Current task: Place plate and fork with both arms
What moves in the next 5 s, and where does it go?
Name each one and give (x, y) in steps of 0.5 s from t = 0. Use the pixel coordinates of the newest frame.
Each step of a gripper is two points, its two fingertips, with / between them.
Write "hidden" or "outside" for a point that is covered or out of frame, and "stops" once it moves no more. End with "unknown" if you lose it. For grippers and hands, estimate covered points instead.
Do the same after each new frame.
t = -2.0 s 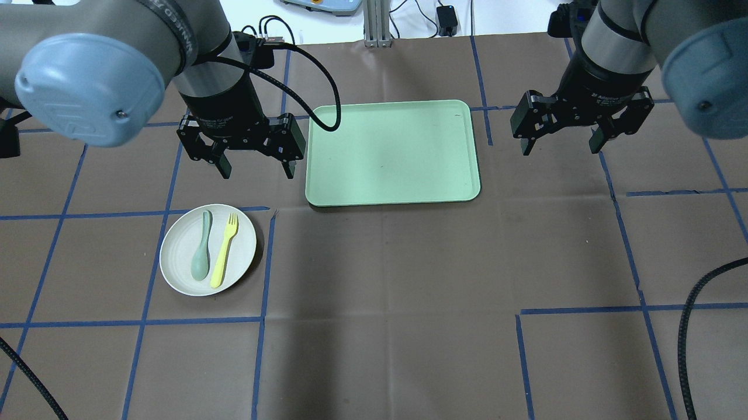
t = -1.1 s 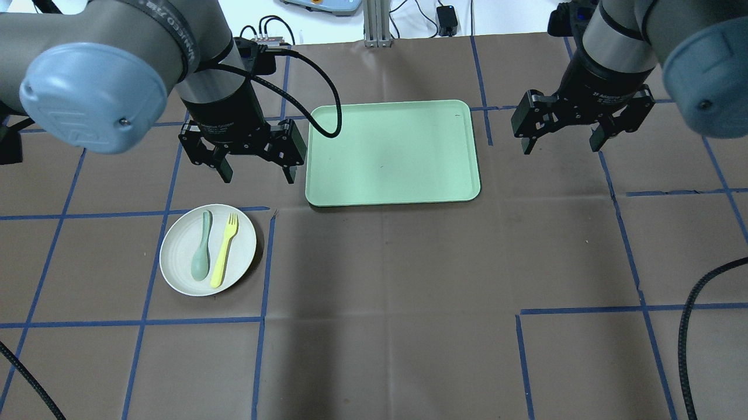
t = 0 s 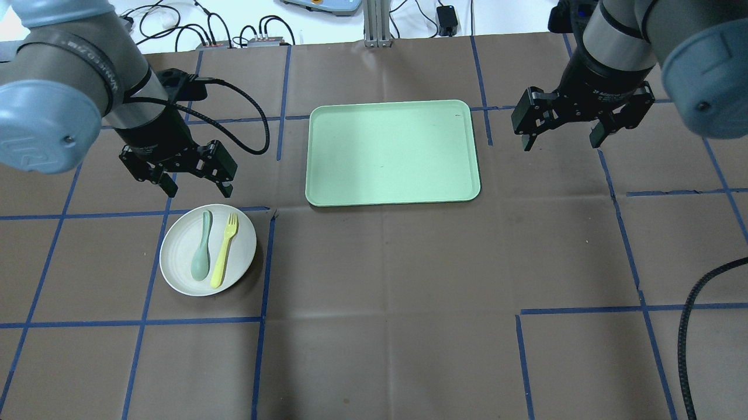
white round plate: (208, 250) (208, 250) (208, 250) (208, 250) (208, 250) (208, 250) (209, 250) (209, 250) (212, 245) (215, 241) (231, 226)
yellow plastic fork: (224, 250) (224, 250) (224, 250) (224, 250) (224, 250) (224, 250) (225, 249) (226, 248) (228, 244) (231, 240) (247, 225)
grey-green plastic spoon: (202, 246) (202, 246) (202, 246) (202, 246) (202, 246) (202, 246) (203, 246) (203, 246) (206, 242) (209, 239) (225, 225)
robot's left gripper: (177, 194)/(227, 194) (141, 215)/(186, 213) (126, 237)/(167, 234) (138, 253)/(171, 245) (147, 255)/(178, 249) (154, 254)/(178, 248) (163, 254)/(174, 251) (166, 254)/(172, 252) (168, 252)/(170, 251) (170, 250)/(172, 249) (179, 239)/(180, 238)

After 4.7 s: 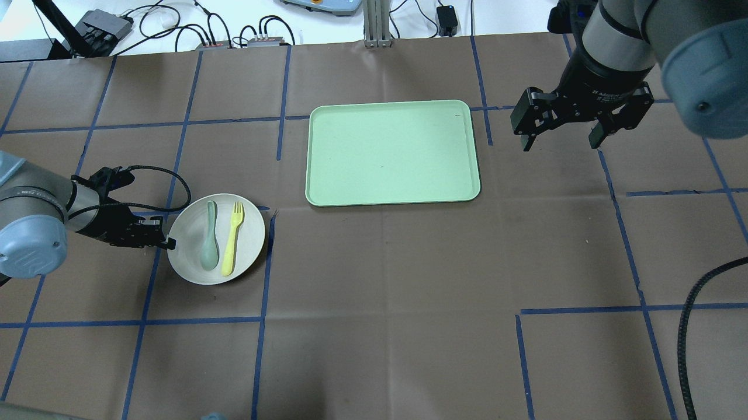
white round plate: (216, 239) (244, 214) (272, 190) (304, 165) (338, 141) (354, 140) (371, 138) (380, 138) (384, 140) (385, 143) (385, 146)
yellow plastic fork: (233, 238) (260, 213) (288, 189) (319, 164) (352, 142) (367, 140) (382, 138) (390, 139) (394, 141) (394, 144) (395, 147)
grey-green plastic spoon: (210, 237) (238, 214) (265, 190) (297, 166) (330, 142) (345, 140) (361, 138) (369, 138) (374, 140) (374, 143) (375, 146)
robot's left gripper: (173, 245)/(174, 245) (188, 233)/(189, 232) (222, 206)/(223, 206) (257, 175)/(258, 175) (295, 151)/(297, 150) (323, 139)/(324, 139) (332, 143)/(333, 143) (335, 146)/(337, 146) (340, 146)/(341, 146) stops

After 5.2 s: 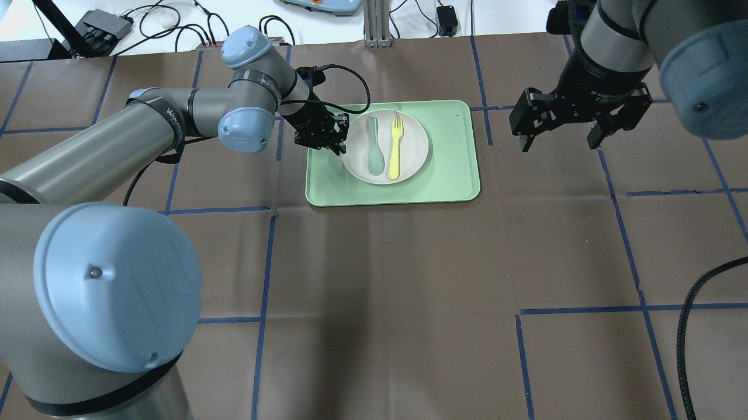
robot's left gripper: (338, 151)/(343, 149) (323, 147)/(344, 141) (269, 158)/(314, 148) (203, 172)/(261, 166) (162, 185)/(224, 183) (140, 186)/(203, 182) (132, 185)/(196, 180) (127, 182)/(191, 176) (127, 190)/(192, 184) stops
robot's right gripper: (526, 146)/(588, 144) (526, 146)/(588, 144) (527, 144)/(589, 142) (522, 136)/(584, 136) (509, 117)/(569, 119) (457, 98)/(513, 100) (394, 96)/(442, 97) (377, 115)/(420, 115) (386, 136)/(413, 135) (392, 141)/(409, 141) (391, 143)/(407, 144)

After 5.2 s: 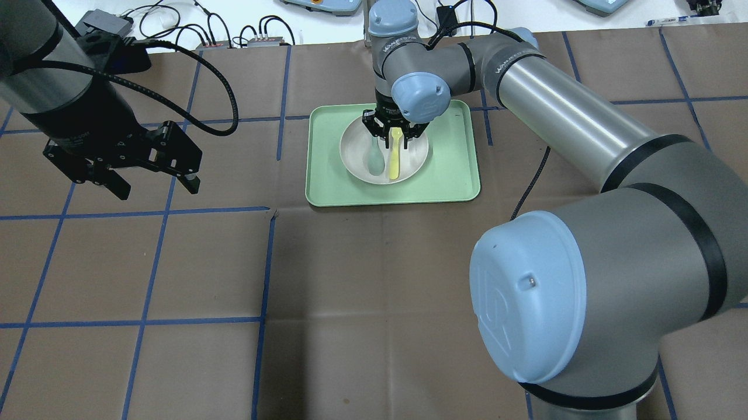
yellow plastic fork: (395, 148) (395, 148) (395, 148) (396, 148) (396, 142) (400, 134) (421, 127) (434, 129) (444, 139) (452, 148) (452, 148)
robot's left gripper: (131, 194)/(195, 188) (131, 194)/(194, 188) (130, 194)/(194, 188) (131, 194)/(194, 188) (130, 194)/(193, 188) (124, 189)/(188, 185) (116, 179)/(180, 177) (139, 171)/(198, 167) (152, 172)/(210, 168) (157, 178)/(216, 175) (160, 188)/(220, 185)
robot's right gripper: (391, 144)/(408, 144) (392, 149)/(409, 150) (394, 150)/(406, 150) (396, 148)/(403, 149) (396, 143)/(403, 143) (400, 128)/(407, 128) (431, 123)/(438, 123) (449, 142)/(456, 143) (450, 147)/(459, 148) (442, 131)/(479, 132) (469, 111)/(517, 110)

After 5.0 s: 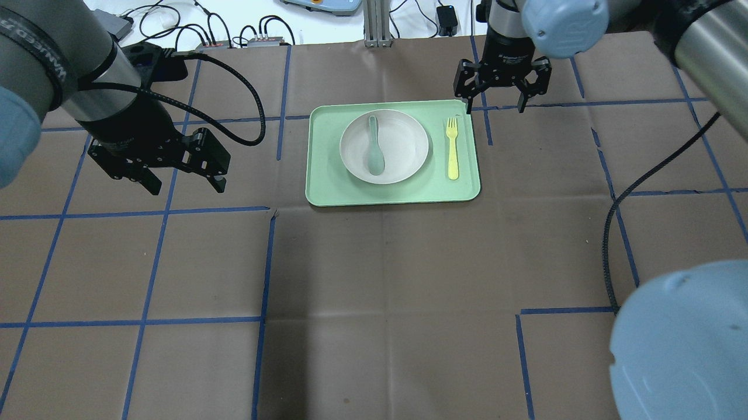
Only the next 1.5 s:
robot's right gripper: (472, 111)/(519, 110) (517, 118)/(576, 118) (527, 152)/(590, 152) (529, 156)/(592, 156)

